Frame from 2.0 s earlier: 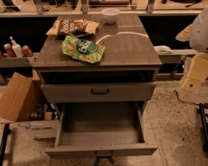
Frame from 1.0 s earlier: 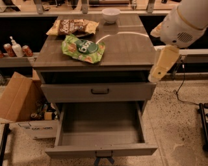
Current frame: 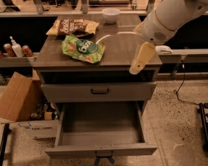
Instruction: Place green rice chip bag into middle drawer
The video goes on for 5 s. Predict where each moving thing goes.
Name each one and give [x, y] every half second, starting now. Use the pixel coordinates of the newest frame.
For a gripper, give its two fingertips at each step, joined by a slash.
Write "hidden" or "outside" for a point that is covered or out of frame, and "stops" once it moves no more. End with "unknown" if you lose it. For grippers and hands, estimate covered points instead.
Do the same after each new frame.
green rice chip bag: [83, 49] [83, 49] [83, 49] [83, 49] [83, 49] [83, 49] [83, 49] [82, 47] [82, 45] [79, 46] [78, 50]
robot gripper: [133, 72]/[134, 31] [117, 60]/[119, 25] [104, 55]/[107, 25] [98, 57]/[101, 29] [92, 57]/[95, 31] [86, 58]/[90, 32] [81, 58]/[84, 36] [80, 54]/[81, 43] [81, 49]/[81, 42] [79, 51]/[78, 43] [78, 55]/[77, 46]

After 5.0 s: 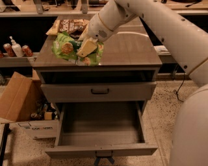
green rice chip bag: [78, 50] [80, 62] [83, 73] [88, 84] [98, 95] [104, 102] [102, 103] [99, 112] [101, 115] [106, 116] [110, 117]
robot gripper: [78, 55]/[77, 46] [81, 66]/[79, 57] [84, 78]/[81, 69] [89, 89]/[86, 80] [99, 98]/[96, 90] [105, 106]/[102, 97] [102, 107]/[100, 99] [98, 116]/[97, 107] [100, 119]/[99, 111] [104, 120]/[104, 112] [109, 121]/[108, 113]

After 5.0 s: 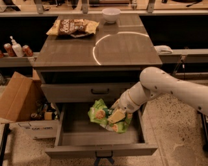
green rice chip bag: [110, 117] [115, 115] [117, 113] [116, 116] [116, 122] [115, 127] [116, 128] [116, 126] [116, 124] [118, 128] [121, 129]
robot gripper: [109, 121]/[108, 113] [113, 119]/[112, 112] [114, 118]/[113, 111] [113, 120]/[113, 113] [112, 125]/[112, 119] [112, 130]/[112, 124] [112, 130]/[112, 124] [112, 128]/[113, 123] [112, 126]/[113, 122] [112, 127]/[117, 118] [112, 130]/[120, 116]

